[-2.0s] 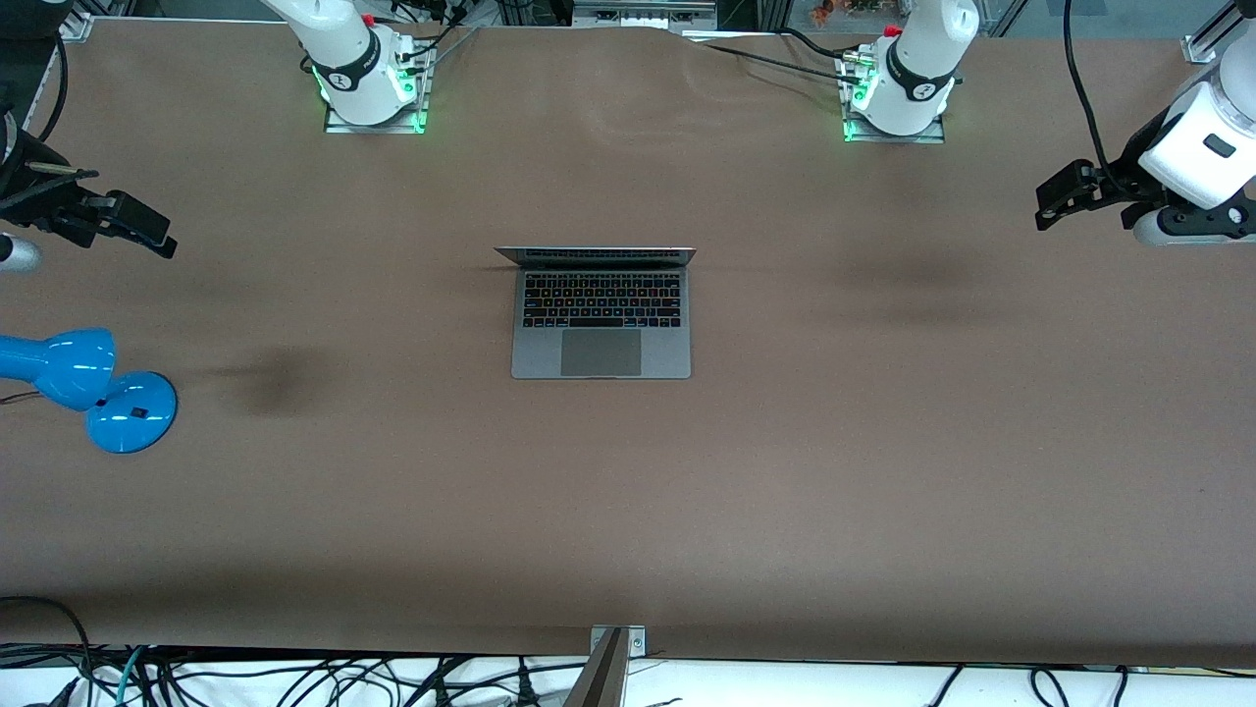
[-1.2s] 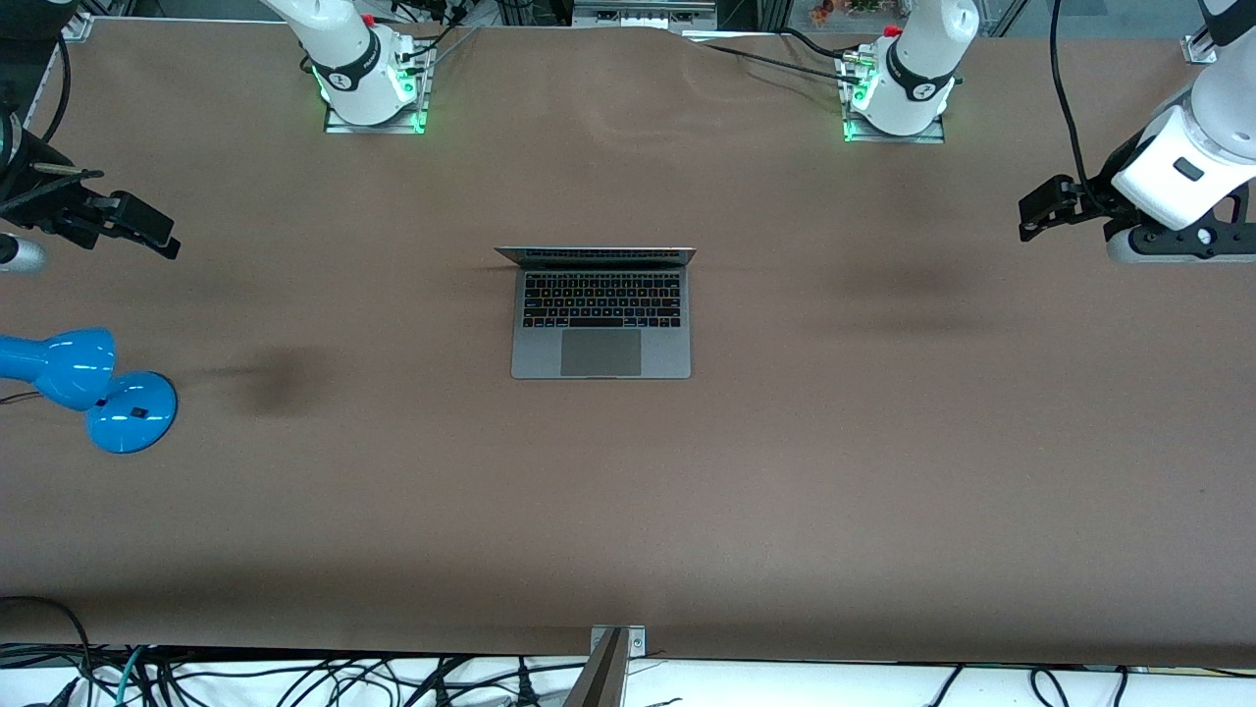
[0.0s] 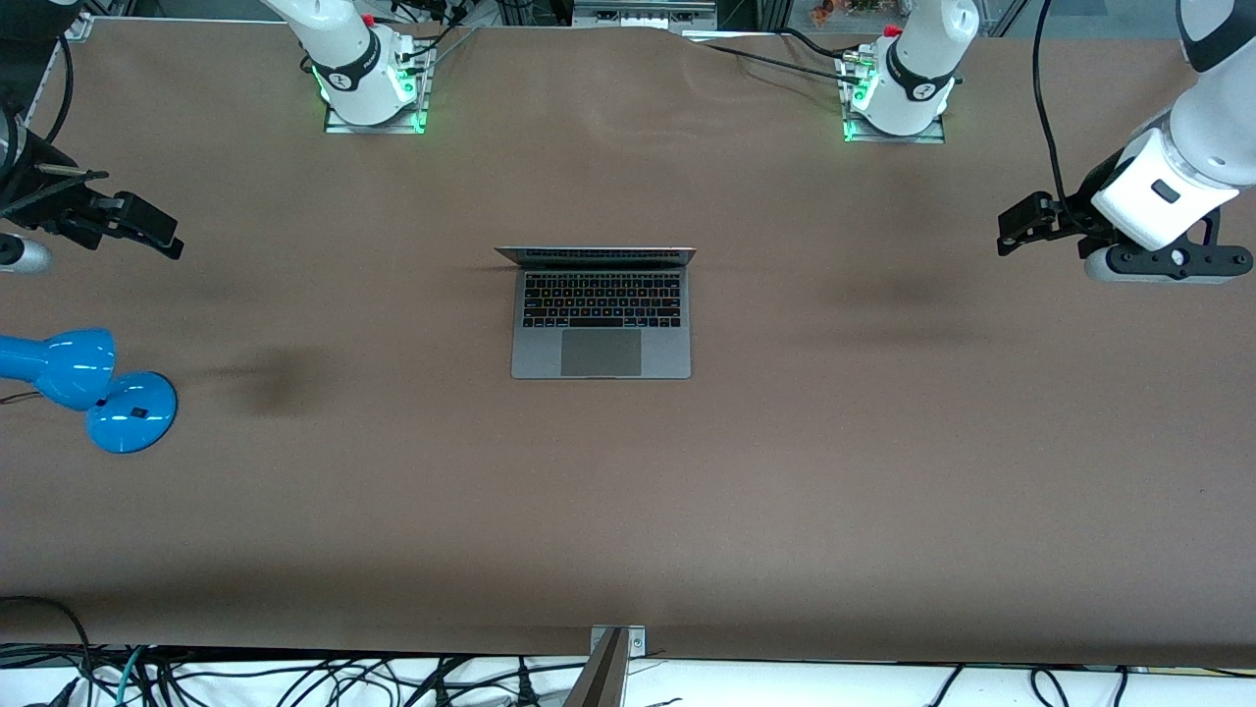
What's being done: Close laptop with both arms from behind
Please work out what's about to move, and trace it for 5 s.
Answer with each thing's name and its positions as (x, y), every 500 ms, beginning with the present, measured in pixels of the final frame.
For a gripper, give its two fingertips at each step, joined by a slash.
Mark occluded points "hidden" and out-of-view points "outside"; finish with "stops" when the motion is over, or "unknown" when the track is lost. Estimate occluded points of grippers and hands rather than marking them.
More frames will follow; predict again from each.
robot's left gripper: (1003, 247)/(1078, 248) (982, 251)/(1056, 253) (908, 236)/(981, 237) (830, 213)/(898, 211) (735, 201)/(792, 194) (687, 199)/(723, 192) (685, 212)/(686, 212) (680, 233)/(680, 233) (678, 251)/(678, 251) (677, 259)/(678, 259) (678, 272)/(679, 272)
robot's right gripper: (101, 243)/(176, 252) (101, 243)/(176, 252) (174, 254)/(247, 256) (323, 237)/(365, 230) (432, 204)/(432, 204) (514, 199)/(515, 199) (541, 215)/(541, 215) (542, 231)/(543, 231) (535, 249)/(535, 249) (536, 270)/(536, 270) (532, 288)/(532, 288)

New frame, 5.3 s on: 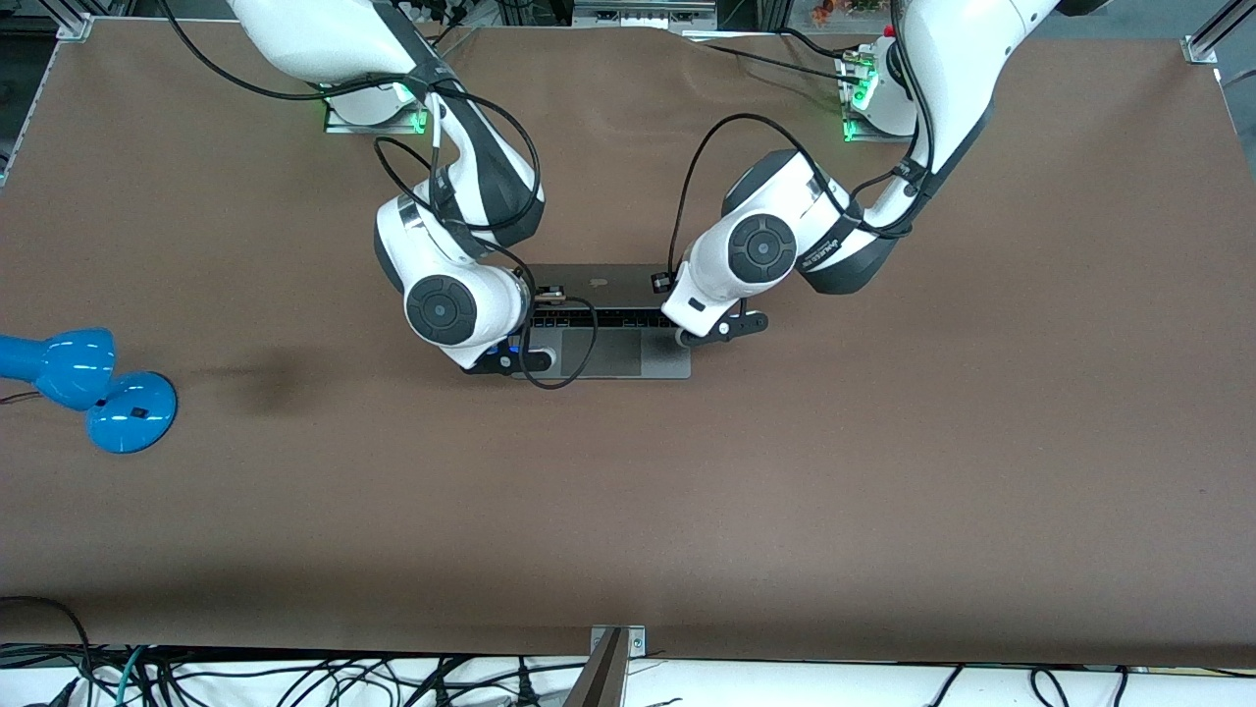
robot's left gripper: (681, 283)/(682, 283) (680, 298)/(680, 298) (679, 311)/(679, 311) (677, 323)/(677, 323) (678, 331)/(679, 331) (677, 336)/(677, 336) (674, 340)/(679, 338) (660, 351)/(699, 339) (687, 337)/(741, 322) (795, 318)/(860, 305) (926, 272)/(1002, 267)
robot's right gripper: (533, 296)/(533, 296) (530, 310)/(530, 310) (527, 324)/(528, 324) (531, 340)/(532, 340) (534, 350)/(534, 350) (536, 359)/(537, 359) (536, 361)/(537, 361) (523, 355)/(541, 354) (427, 355)/(486, 356) (315, 357)/(378, 364) (196, 318)/(266, 323)

